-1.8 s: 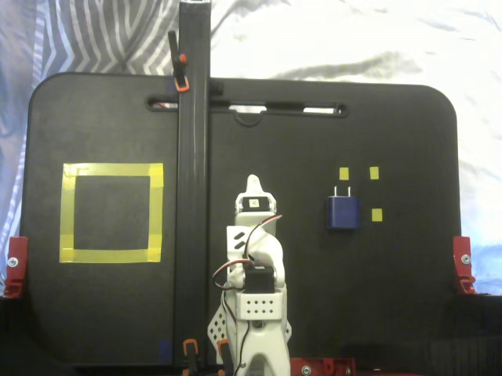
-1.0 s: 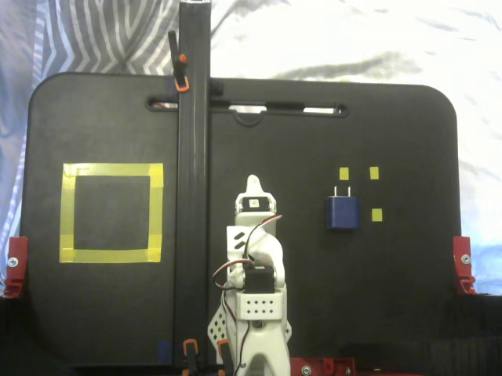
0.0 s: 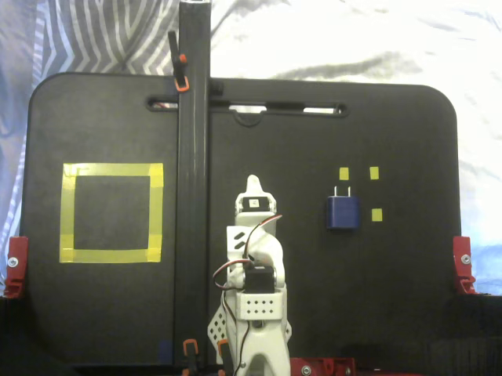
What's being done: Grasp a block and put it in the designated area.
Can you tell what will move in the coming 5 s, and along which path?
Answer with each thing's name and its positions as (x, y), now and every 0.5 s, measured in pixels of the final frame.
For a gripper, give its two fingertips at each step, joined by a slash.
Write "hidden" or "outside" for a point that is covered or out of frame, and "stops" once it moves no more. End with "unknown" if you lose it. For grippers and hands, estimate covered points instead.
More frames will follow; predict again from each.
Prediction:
white robot gripper: (253, 176)/(253, 180) (252, 176)/(252, 180) (254, 174)/(254, 178) (263, 165)/(262, 169) (272, 155)/(271, 160) (278, 162)/(279, 166) (292, 187)/(296, 190) (320, 212)/(325, 215) (343, 214)/(348, 216) (353, 213)/(360, 215) (327, 211)/(364, 214)

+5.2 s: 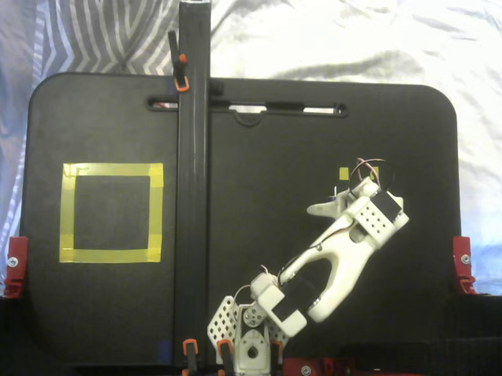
white robot gripper: (308, 210)/(365, 214) (307, 211)/(364, 213) (306, 212)/(364, 213) (328, 211)/(361, 213) (327, 215)/(359, 215) (324, 212)/(355, 212) (310, 200)/(343, 203) (273, 182)/(305, 186) (219, 176)/(251, 170) (165, 170)/(196, 155) (117, 201)/(143, 181)

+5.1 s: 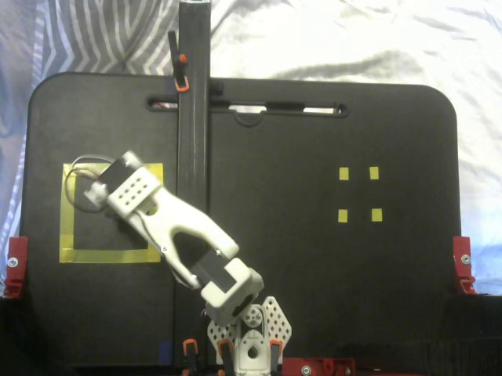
white robot gripper: (107, 208)/(133, 186) (103, 219)/(123, 195) (104, 219)/(125, 195) (103, 217)/(125, 193) (99, 217)/(123, 191) (96, 198)/(120, 174) (96, 199)/(121, 174) (106, 187)/(130, 163) (170, 128)/(193, 112) (254, 91)/(268, 96) (279, 89)/(282, 107)

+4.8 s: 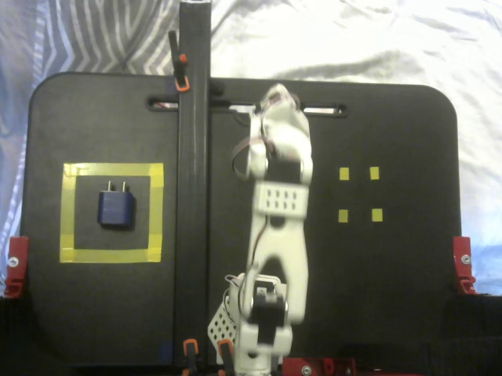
white robot gripper: (277, 85)/(283, 102) (282, 96)/(280, 114) (270, 117)/(268, 138) (261, 139)/(261, 159) (253, 157)/(254, 175) (248, 166)/(249, 180) (247, 171)/(248, 180) (246, 175)/(247, 180) stops

